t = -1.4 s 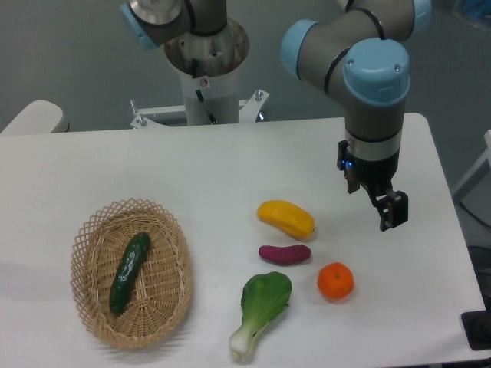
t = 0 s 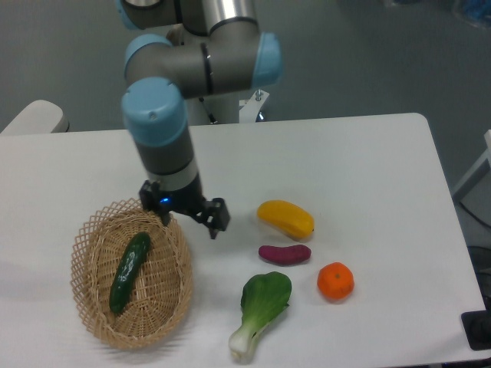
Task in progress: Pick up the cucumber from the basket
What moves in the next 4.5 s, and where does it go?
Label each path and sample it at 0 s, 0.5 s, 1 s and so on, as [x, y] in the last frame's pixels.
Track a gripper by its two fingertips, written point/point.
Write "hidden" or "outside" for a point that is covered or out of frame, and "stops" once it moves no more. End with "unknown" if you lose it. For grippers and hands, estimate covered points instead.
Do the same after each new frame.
dark green cucumber: [129, 272] [129, 272] [129, 272] [129, 272] [129, 272] [129, 276] [129, 281] [207, 273] [298, 250] [335, 232]
gripper: [213, 233]/[169, 222] [173, 252]/[131, 241] [158, 270]/[118, 257] [148, 272]/[109, 258] [145, 272]/[115, 261] [134, 270]/[125, 267] [131, 276]/[122, 272] [200, 280]/[191, 276] [308, 249]/[299, 243] [357, 230]/[349, 224]

